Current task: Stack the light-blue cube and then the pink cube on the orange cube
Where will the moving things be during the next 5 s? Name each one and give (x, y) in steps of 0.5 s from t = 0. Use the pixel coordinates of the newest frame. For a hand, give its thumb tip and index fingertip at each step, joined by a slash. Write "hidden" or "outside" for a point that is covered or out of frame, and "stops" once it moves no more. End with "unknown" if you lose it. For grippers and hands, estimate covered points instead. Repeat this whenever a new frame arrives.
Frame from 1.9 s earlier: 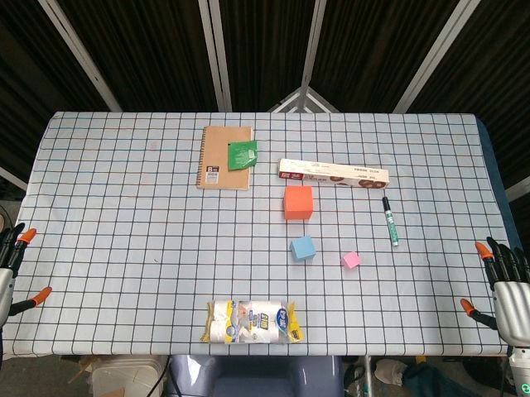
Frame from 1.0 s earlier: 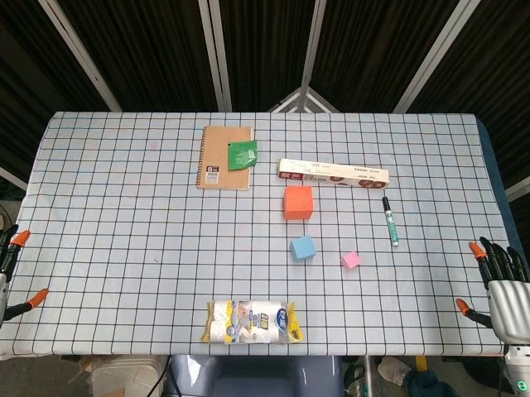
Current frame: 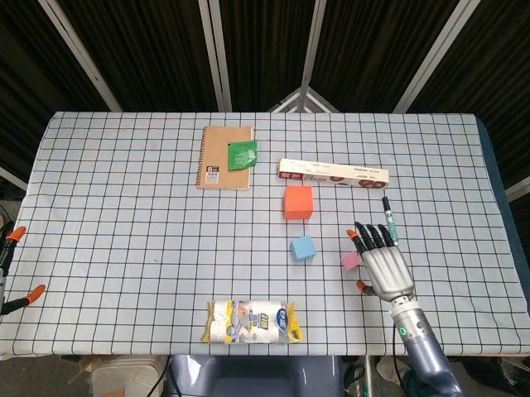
light-blue cube: (303, 248) (303, 248) (303, 248) (303, 248) (303, 250) (304, 252) (307, 249) (316, 224) (307, 204) (294, 196) (290, 191)
left robot hand: (44, 286)/(24, 227) (37, 283)/(13, 224) (30, 280)/(3, 221) (28, 279)/(2, 218) (29, 279)/(2, 218) (31, 279)/(2, 219) (31, 279)/(2, 220) (28, 280)/(0, 220) (25, 278)/(0, 219) (23, 275)/(0, 216) (20, 274)/(0, 215)
right robot hand: (358, 282)/(348, 231) (316, 276)/(304, 233) (304, 267)/(294, 229) (305, 265)/(295, 231) (305, 264)/(296, 235) (309, 262)/(302, 239) (311, 260)/(304, 237) (320, 236)/(314, 211) (310, 215)/(304, 190) (298, 207)/(290, 181) (293, 202)/(286, 176)

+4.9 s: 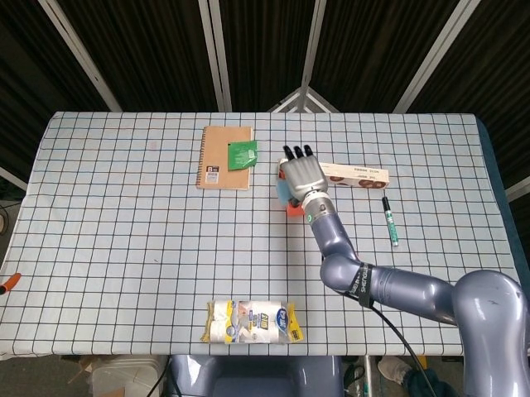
light-blue cube: (288, 191) (297, 189) stops
right robot hand: (291, 203)/(284, 176) (300, 200)/(294, 175) stops

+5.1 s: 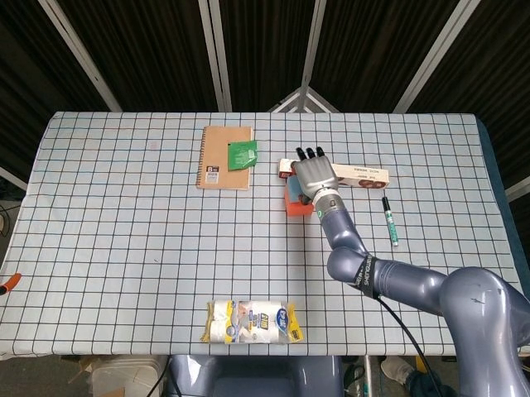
left robot hand: (20, 274)/(0, 215) (20, 274)/(0, 215) (22, 275)/(0, 216) (27, 277)/(1, 217) (29, 277)/(2, 218) (31, 277)/(4, 219) stops
right robot hand: (301, 199)/(295, 174) (306, 206)/(294, 168) (313, 212)/(299, 164) (354, 228)/(343, 178) (368, 250)/(353, 205) (372, 266)/(353, 227) (366, 271)/(350, 237) (359, 273)/(346, 247) (359, 270)/(347, 249) (355, 269)/(345, 251) (354, 270)/(345, 252)

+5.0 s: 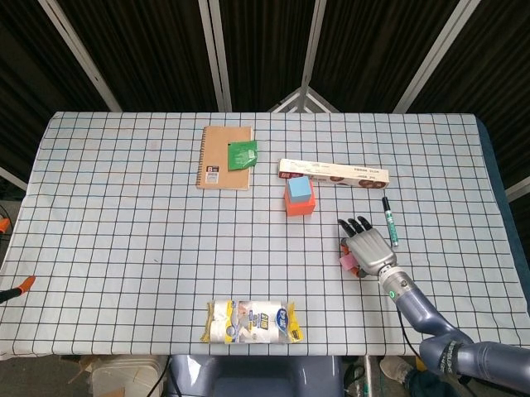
pink cube: (349, 261) (348, 246) (337, 204) (321, 184) (307, 184) (295, 183) (297, 181) (301, 181) stops
left robot hand: (34, 277)/(8, 219) (33, 277)/(7, 219) (31, 277)/(2, 219) (25, 275)/(0, 217) stops
right robot hand: (354, 270)/(345, 252) (353, 256)/(344, 237) (340, 214)/(335, 194) (324, 193)/(320, 174) (310, 193)/(304, 174) (298, 192)/(292, 173) (300, 191)/(294, 171) (303, 190)/(298, 171) (305, 191)/(300, 173) stops

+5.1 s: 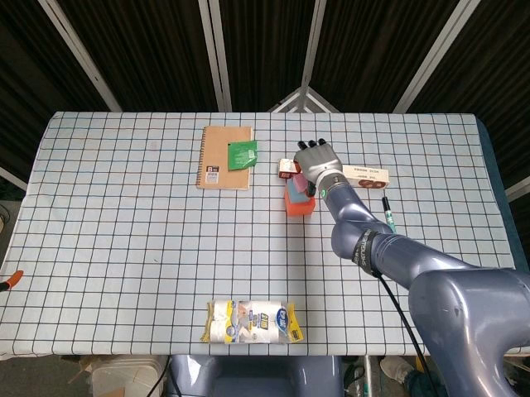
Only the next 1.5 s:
left robot hand: (22, 271)/(0, 213) (24, 272)/(0, 214) (31, 277)/(5, 219) (34, 281)/(8, 223)
right robot hand: (308, 194)/(297, 170) (319, 201)/(303, 151) (387, 253)/(376, 197) (443, 297)/(444, 239)

